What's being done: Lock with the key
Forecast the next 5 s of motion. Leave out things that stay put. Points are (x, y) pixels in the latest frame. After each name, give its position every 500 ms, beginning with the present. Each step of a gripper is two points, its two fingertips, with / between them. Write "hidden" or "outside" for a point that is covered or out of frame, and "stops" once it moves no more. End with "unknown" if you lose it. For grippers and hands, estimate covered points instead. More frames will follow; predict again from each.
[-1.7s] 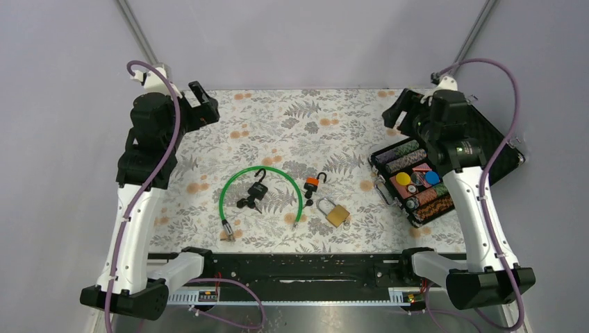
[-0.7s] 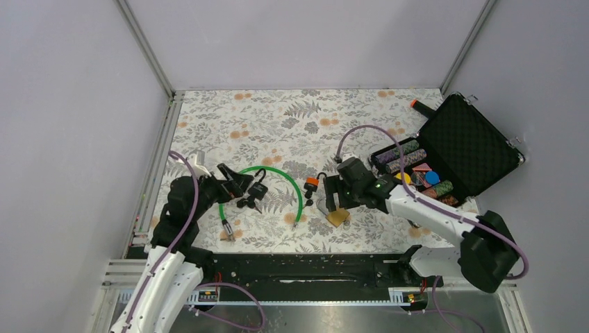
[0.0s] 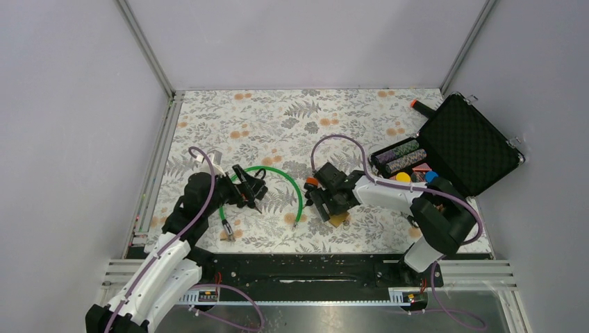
brass padlock: (334, 212) (327, 201) (320, 189) (315, 181) (314, 185) (308, 188) (302, 193) (304, 188) (308, 172) (308, 154) (306, 146)
robot's left gripper: (244, 186)/(263, 181) (246, 185)/(265, 180) (274, 181)/(291, 185) (297, 182)/(312, 187) (311, 181)/(312, 181) (299, 188)/(301, 189) (300, 193)/(301, 195) (298, 189)/(299, 191) (303, 166)/(309, 180) (307, 150)/(312, 166) (306, 144)/(309, 154)
robot's right gripper: (326, 218)/(344, 208) (324, 211)/(343, 204) (307, 179)/(325, 189) (309, 170)/(320, 186) (307, 171)/(319, 189) (324, 167)/(336, 179) (316, 184)/(320, 183) (320, 181)/(320, 181) (323, 169)/(323, 169) (328, 146)/(328, 146) (326, 136)/(326, 136)

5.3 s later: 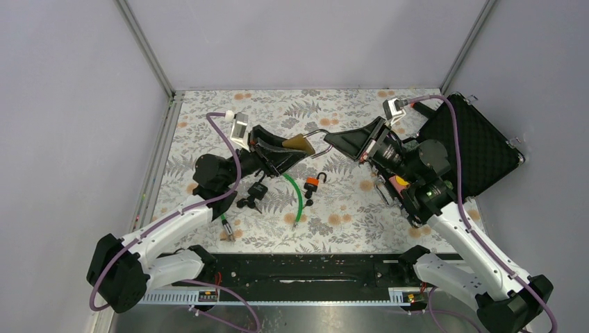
brass padlock: (305, 144) (304, 146) (301, 150) (303, 159) (303, 152) (303, 146) (307, 140) (310, 134) (313, 133) (306, 152) (306, 152)
robot's left gripper: (306, 144)/(308, 150) (307, 144)/(307, 147) (300, 150)/(301, 152) (304, 159)/(305, 161) (306, 153)/(306, 154) (307, 147)/(307, 148) (313, 139)/(313, 141) (316, 134)/(317, 135) (317, 134)/(318, 135) (313, 155)/(314, 158) (307, 155)/(308, 161)
robot's right gripper: (326, 135)/(326, 135) (326, 136)/(326, 136) (321, 159)/(330, 154) (322, 160)/(326, 157) (322, 154)/(322, 154) (321, 148)/(321, 148) (321, 143)/(321, 143) (321, 139)/(321, 139) (326, 140)/(326, 140) (325, 154)/(325, 154) (324, 154)/(324, 154)

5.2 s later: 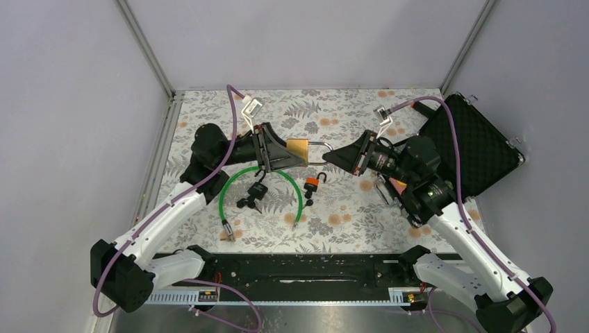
brass padlock: (306, 153) (305, 153) (306, 146) (308, 138) (311, 128) (313, 128) (312, 143) (314, 167) (316, 190) (312, 189) (308, 171)
robot's left gripper: (304, 155)/(305, 159) (301, 156)/(301, 157) (303, 151)/(303, 152) (308, 141)/(308, 141) (312, 135)/(313, 135) (315, 125)/(316, 125) (315, 138)/(316, 139) (302, 155)/(312, 166) (312, 176)/(311, 196) (315, 185)/(314, 194) (313, 171)/(314, 173)
robot's right gripper: (324, 154)/(324, 154) (324, 154)/(324, 154) (322, 148)/(322, 148) (322, 139)/(322, 139) (323, 131)/(323, 131) (322, 123)/(322, 123) (329, 137)/(329, 137) (332, 165)/(332, 165) (326, 180)/(326, 180) (319, 176)/(319, 176) (311, 168)/(321, 155)

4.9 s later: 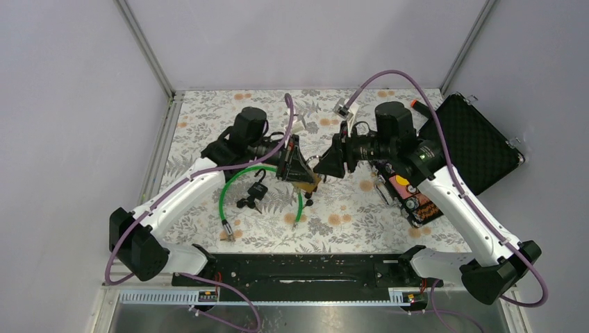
brass padlock: (309, 178) (299, 127) (297, 111) (296, 100) (295, 95) (289, 93) (280, 90) (284, 97) (314, 134) (315, 137) (312, 141)
small silver key: hidden (298, 144) (300, 133) (301, 122) (301, 117) (302, 129) (306, 150) (316, 146) hidden hidden hidden
robot's left gripper: (315, 177)/(316, 180) (306, 126)/(308, 127) (302, 102)/(303, 103) (304, 94)/(304, 95) (303, 90)/(304, 92) (306, 96)/(307, 97) (282, 82)/(282, 82) (287, 92)/(288, 92) (316, 132)/(319, 131) (319, 136)/(323, 133) (310, 141)/(322, 132)
robot's right gripper: (313, 170)/(319, 160) (308, 163)/(319, 153) (295, 144)/(302, 132) (290, 129)/(293, 124) (294, 120)/(295, 117) (297, 127)/(297, 127) (301, 160)/(301, 160) (320, 146)/(320, 146) (332, 130)/(332, 130) (334, 136)/(334, 136) (331, 138)/(336, 139)

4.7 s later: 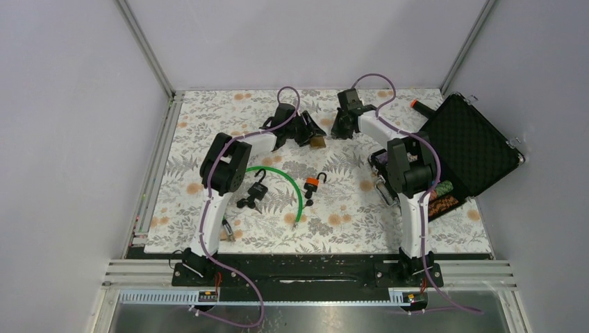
orange padlock with keys: (314, 184) (314, 184) (314, 184) (314, 184) (314, 181) (313, 171) (312, 166) hidden hidden hidden (307, 153)
robot's left gripper: (317, 139)/(325, 133) (296, 142)/(313, 130) (274, 143)/(295, 132) (253, 157)/(276, 148) (243, 162)/(267, 154) (254, 174)/(276, 169) (285, 169)/(303, 175) (305, 162)/(324, 168) (316, 160)/(321, 161) (307, 155)/(312, 156) (306, 155)/(309, 155)
robot's right gripper: (334, 137)/(335, 137) (327, 137)/(334, 140) (324, 156)/(343, 161) (306, 182)/(328, 184) (306, 183)/(323, 186) (310, 181)/(322, 184) (310, 155)/(320, 163) (312, 155)/(318, 165) (312, 154)/(317, 165) (326, 151)/(338, 167) (316, 158)/(329, 152)

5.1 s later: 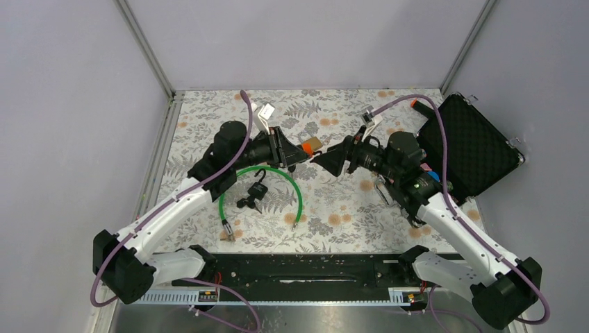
orange padlock with keys: (308, 152) (306, 155) (305, 159) (303, 159) (302, 158) (303, 162) (305, 165) (307, 162) (310, 152) (312, 148) (313, 147)
robot's left gripper: (306, 155)/(309, 155) (306, 159)/(309, 159) (304, 159)/(306, 160) (303, 158)/(305, 158) (301, 158)/(302, 158) (300, 158)/(302, 158) (296, 157)/(304, 159) (292, 145)/(303, 157) (304, 145)/(305, 158) (308, 145)/(307, 153) (310, 146)/(309, 150)
robot's right gripper: (315, 158)/(327, 149) (311, 165)/(316, 156) (313, 171)/(316, 161) (312, 168)/(314, 159) (312, 165)/(313, 163) (312, 165)/(313, 163) (316, 161)/(316, 160) (318, 159)/(318, 158) (322, 148)/(322, 148) (325, 143)/(325, 142) (324, 146)/(325, 142)

